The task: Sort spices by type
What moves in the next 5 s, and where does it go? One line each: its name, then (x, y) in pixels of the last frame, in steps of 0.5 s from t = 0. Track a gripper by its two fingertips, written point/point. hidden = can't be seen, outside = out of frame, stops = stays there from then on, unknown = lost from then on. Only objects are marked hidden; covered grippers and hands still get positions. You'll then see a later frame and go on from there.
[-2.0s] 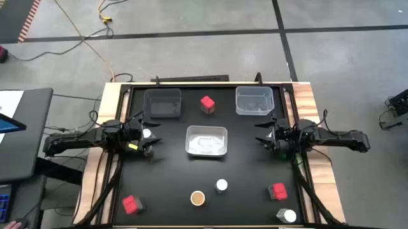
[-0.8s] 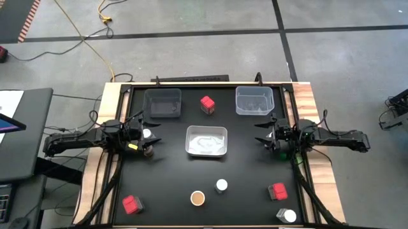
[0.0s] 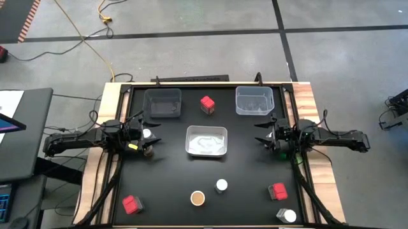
robot's right gripper: (255, 138)/(254, 125) (255, 138)/(254, 125) (255, 138)/(254, 125) (255, 138)/(254, 125) (255, 138)/(254, 125) (255, 138)/(255, 124) (255, 134)/(256, 121) (266, 117)/(270, 108) (267, 115)/(275, 108) (269, 128)/(275, 117) (276, 137)/(277, 124)

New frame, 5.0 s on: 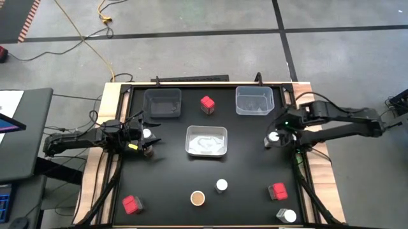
white-capped spice jar: (271, 139) (271, 139) (271, 139) (271, 139) (270, 139) (270, 139) (269, 139) (263, 134) (262, 127) (261, 134) (262, 138)
robot's right gripper: (276, 137)/(277, 124) (274, 141)/(272, 128) (274, 145)/(272, 132) (274, 146)/(272, 133) (273, 143)/(272, 134) (271, 141)/(272, 133) (267, 140)/(274, 135) (260, 135)/(268, 133) (257, 124)/(266, 123) (260, 136)/(269, 136) (260, 137)/(269, 139)

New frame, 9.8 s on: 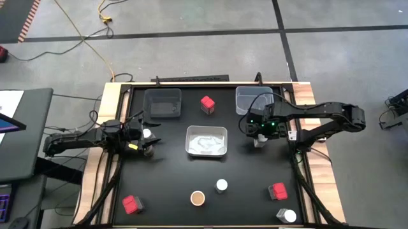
white-capped spice jar: (260, 141) (260, 141) (260, 141) (260, 141) (260, 141) (260, 141) (260, 141) (260, 141) (261, 141) (259, 137) (256, 118)
robot's right gripper: (255, 139)/(268, 140) (257, 139)/(271, 138) (261, 140)/(274, 134) (271, 146)/(273, 133) (274, 145)/(265, 133) (276, 141)/(263, 134) (271, 140)/(258, 137) (268, 140)/(256, 138) (268, 141)/(259, 138) (259, 135)/(255, 127) (245, 112)/(246, 103)

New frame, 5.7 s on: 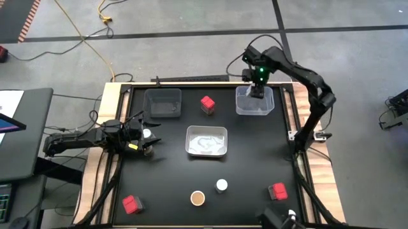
white-capped spice jar: (252, 90) (255, 88) (261, 91) (263, 94) (261, 94) (259, 92) (258, 91) (254, 92) (250, 91) stops
robot's right gripper: (254, 93)/(255, 86) (258, 90)/(260, 83) (264, 99)/(265, 93) (264, 97)/(265, 89) (263, 99)/(264, 93) (261, 95)/(264, 89) (260, 93)/(265, 89) (254, 98)/(258, 93) (250, 95)/(253, 89) (248, 94)/(248, 88) (249, 96)/(249, 89)

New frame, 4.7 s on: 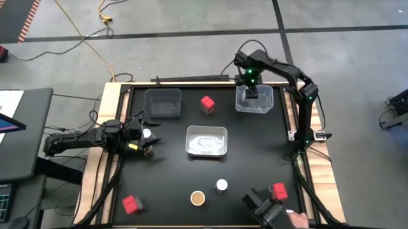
robot's right gripper: (249, 97)/(249, 90) (249, 96)/(250, 89) (249, 96)/(249, 89) (249, 97)/(249, 88) (249, 89)/(251, 78) (246, 84)/(255, 74) (233, 105)/(241, 94) (235, 136)/(241, 123) (247, 149)/(252, 136) (256, 153)/(263, 141) (251, 154)/(259, 142)

